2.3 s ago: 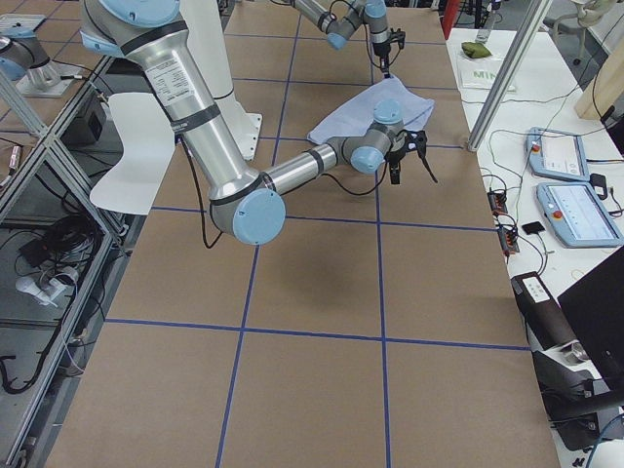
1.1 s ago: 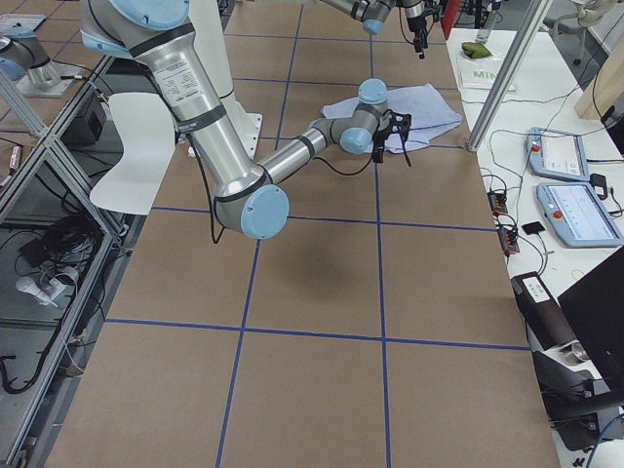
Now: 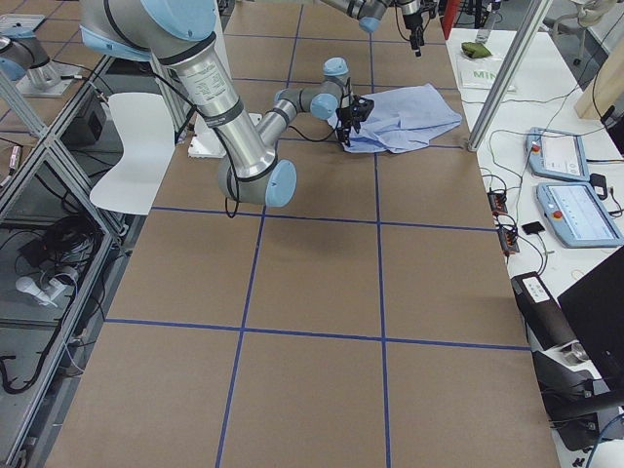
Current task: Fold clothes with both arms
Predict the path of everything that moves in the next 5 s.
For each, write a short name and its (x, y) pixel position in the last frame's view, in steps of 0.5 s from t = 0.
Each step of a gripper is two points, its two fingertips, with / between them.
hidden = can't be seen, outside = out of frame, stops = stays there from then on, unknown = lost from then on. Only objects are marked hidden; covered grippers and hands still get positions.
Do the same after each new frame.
light blue shirt: (394, 118) (394, 118) (394, 118) (394, 118) (389, 120) (379, 125) (369, 130) (366, 131) stops
robot's left gripper: (422, 47)/(418, 57) (420, 49)/(417, 59) (420, 50)/(417, 60) (420, 50)/(417, 60) (419, 52)/(416, 61) (419, 52)/(416, 61) (417, 52)/(414, 61) (405, 56)/(402, 64) stops
robot's right gripper: (358, 130)/(348, 145) (359, 133)/(350, 148) (354, 136)/(346, 149) (349, 140)/(345, 147) (343, 146)/(342, 146) (321, 141)/(321, 142) (309, 139)/(308, 140) (321, 131)/(316, 144) (343, 122)/(343, 137) (337, 129)/(344, 138) (336, 133)/(345, 137)

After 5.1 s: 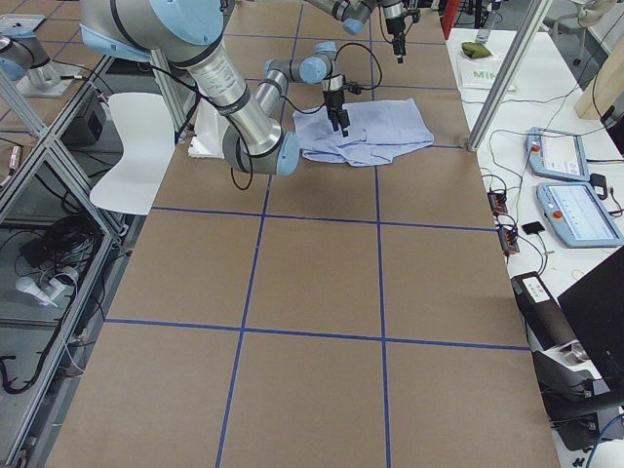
robot's left gripper: (403, 58)/(400, 65) (403, 58)/(400, 65) (403, 58)/(400, 65) (403, 58)/(400, 66) (403, 59)/(400, 66) (402, 59)/(399, 66) (387, 56)/(385, 61) (345, 69)/(345, 70) (314, 95)/(315, 100) (302, 105)/(305, 113) (301, 108)/(305, 116)
robot's right gripper: (336, 133)/(345, 138) (332, 138)/(341, 141) (332, 140)/(341, 143) (341, 144)/(352, 145) (350, 169)/(363, 170) (350, 160)/(362, 167) (351, 134)/(354, 150) (346, 132)/(346, 149) stops

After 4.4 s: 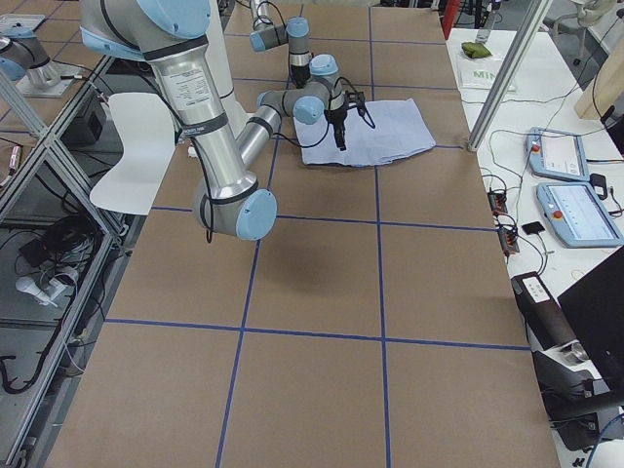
robot's left gripper: (302, 103)/(305, 111) (302, 108)/(305, 115) (298, 110)/(302, 117) (299, 111)/(303, 118) (300, 114)/(304, 121) (299, 116)/(302, 122) stops
robot's right gripper: (343, 132)/(344, 150) (342, 132)/(343, 150) (342, 132)/(343, 150) (342, 132)/(343, 150) (341, 132)/(342, 150) (341, 132)/(342, 150) (335, 130)/(330, 148) (311, 136)/(298, 151) (306, 144)/(292, 158) (311, 145)/(297, 159) (313, 146)/(300, 159)

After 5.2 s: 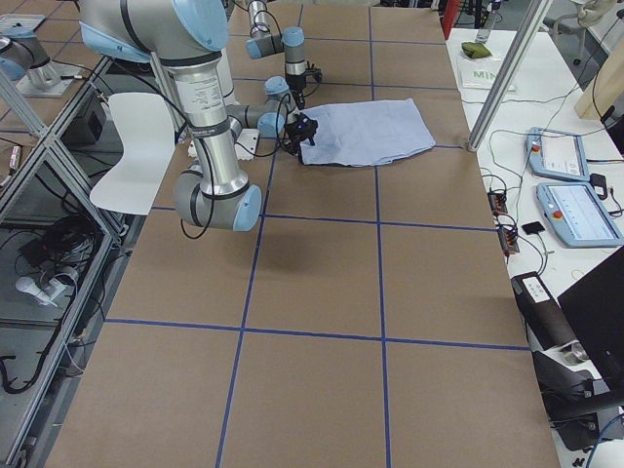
light blue shirt: (363, 133) (364, 132) (366, 132) (350, 132) (331, 133) (329, 135) (335, 135) (342, 136) (348, 137) stops
robot's left gripper: (300, 119)/(300, 119) (300, 119)/(300, 119) (299, 116)/(299, 116) (291, 101)/(291, 101) (285, 80)/(285, 80) (315, 81)/(315, 81) (345, 87)/(345, 87) (365, 101)/(365, 101) (375, 111)/(375, 111) (381, 106)/(382, 109) (389, 75)/(388, 84)
robot's right gripper: (313, 146)/(301, 157) (309, 150)/(307, 153) (311, 146)/(311, 147) (297, 125)/(296, 125) (280, 105)/(279, 106) (308, 108)/(307, 109) (343, 116)/(342, 116) (368, 135)/(368, 135) (374, 142)/(373, 143) (378, 140)/(375, 146) (397, 130)/(393, 148)

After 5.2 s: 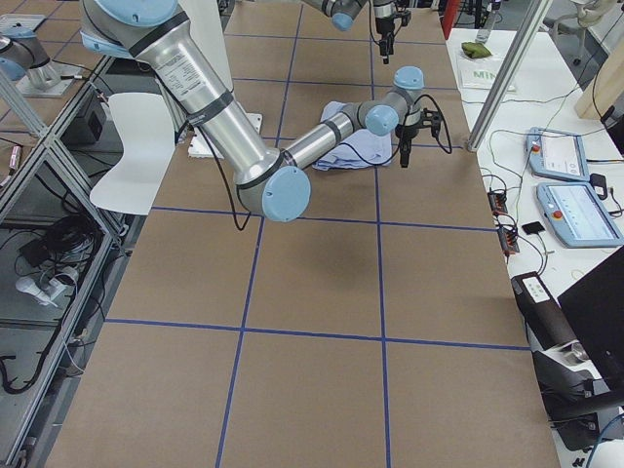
robot's left gripper: (391, 59)/(386, 68) (386, 24)/(378, 33) outside/(364, 7) outside outside stops
robot's right gripper: (405, 145)/(403, 164) (415, 199)/(421, 223) (400, 258)/(412, 287) (377, 285)/(387, 316) (367, 286)/(376, 318) (352, 288)/(355, 321) (348, 289)/(351, 322) stops

